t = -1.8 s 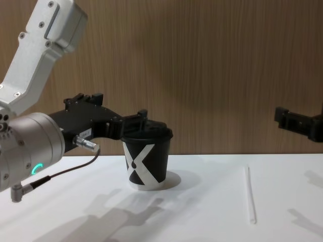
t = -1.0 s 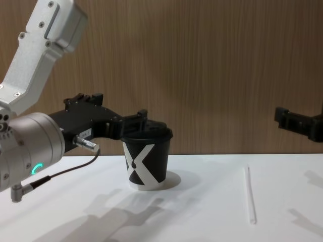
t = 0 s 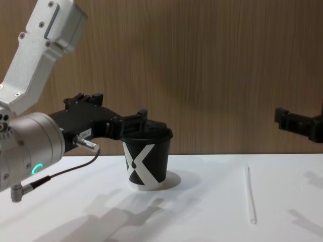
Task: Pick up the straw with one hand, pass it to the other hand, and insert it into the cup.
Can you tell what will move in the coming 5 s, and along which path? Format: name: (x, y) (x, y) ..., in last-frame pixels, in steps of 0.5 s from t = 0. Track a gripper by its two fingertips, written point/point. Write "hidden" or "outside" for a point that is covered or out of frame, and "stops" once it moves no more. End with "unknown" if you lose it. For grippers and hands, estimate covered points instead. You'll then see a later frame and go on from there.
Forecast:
right gripper: (278, 115)/(322, 106) (269, 125)/(313, 112) (252, 143)/(294, 129) (242, 159)/(283, 144) (231, 175)/(272, 160) (228, 189)/(268, 175) (229, 198)/(269, 185) (228, 200)/(269, 189) (228, 202)/(269, 192) (229, 206)/(269, 196) (229, 208)/(268, 198)

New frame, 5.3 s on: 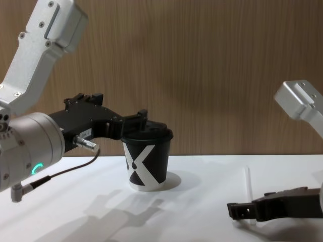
white straw: (250, 195) (250, 195) (250, 195) (250, 195) (250, 195) (250, 195) (250, 195) (247, 195) (236, 195) (232, 194) (237, 176)
right gripper: (230, 209)/(267, 199) (232, 210)/(265, 200) (233, 210)/(264, 200) (235, 209)/(262, 201) (237, 209)/(260, 202) (239, 209)/(259, 202) (242, 208)/(257, 203) (244, 208)/(256, 203) (247, 207)/(254, 204) (250, 205)/(253, 203) (257, 188)/(260, 187)

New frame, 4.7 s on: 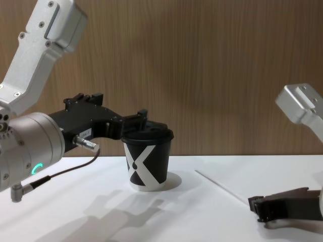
white straw: (233, 194) (240, 164) (246, 135) (246, 98) (242, 79) (234, 68) (229, 63) (227, 61) stops
left gripper: (144, 115)/(99, 99) (144, 115)/(99, 99) (144, 115)/(99, 99) (144, 115)/(99, 99) (144, 115)/(99, 99) (144, 115)/(99, 99) (145, 115)/(100, 98) (160, 102)/(116, 89) (175, 87)/(133, 85) (187, 74)/(149, 85) (191, 66)/(159, 94)
right gripper: (251, 204)/(253, 203) (262, 178)/(264, 176) (272, 151)/(275, 150) (280, 118)/(282, 116) (279, 102)/(281, 100) (274, 93)/(276, 91) (269, 89)/(271, 87) (267, 87)/(269, 85) stops

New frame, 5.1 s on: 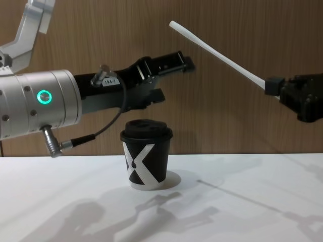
white straw: (227, 60) (227, 60) (227, 60) (227, 60) (227, 60) (227, 60) (226, 60) (226, 60) (226, 60) (228, 67) (223, 69)
left gripper: (192, 65)/(161, 95) (196, 43)/(171, 80) (203, 29)/(181, 70) (216, 25)/(192, 67) (222, 24)/(199, 64) (221, 30)/(203, 59) (216, 37)/(207, 53) (211, 42)/(209, 47) (210, 43)/(209, 46) (210, 44)/(209, 47) (207, 44)/(206, 47)
right gripper: (266, 87)/(269, 85) (266, 87)/(269, 85) (266, 87)/(269, 85) (266, 87)/(269, 85) (266, 87)/(269, 85) (266, 87)/(269, 85) (266, 87)/(269, 85) (266, 87)/(269, 85) (266, 87)/(269, 85) (261, 90)/(270, 82) (252, 95)/(275, 78)

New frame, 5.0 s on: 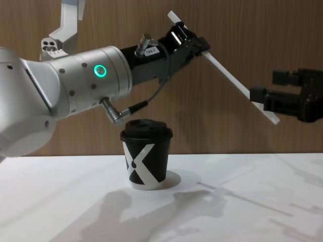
white straw: (223, 69) (202, 68) (176, 59) (151, 44) (145, 46) (145, 53) (144, 56) (145, 57) (147, 59) (149, 62) (150, 64)
left gripper: (207, 44)/(206, 47) (192, 42)/(190, 43) (171, 30)/(168, 31) (150, 12)/(146, 14) (145, 14)/(142, 15) (146, 23)/(143, 23) (145, 27)/(142, 27) (147, 29)/(143, 29) (149, 33)/(145, 33) (151, 37)/(147, 37) (153, 40)/(149, 40)
right gripper: (252, 95)/(275, 78) (248, 98)/(281, 75) stops

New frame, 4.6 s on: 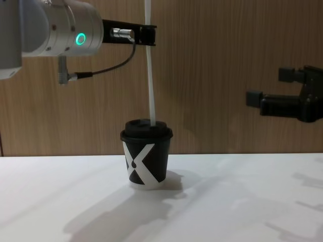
left gripper: (151, 37)/(147, 37) (153, 41)/(149, 41) (154, 44)/(150, 44) (155, 44)/(151, 44) (154, 42)/(149, 42) (152, 40)/(148, 40) (151, 38)/(147, 38) (153, 39)/(149, 39) stops

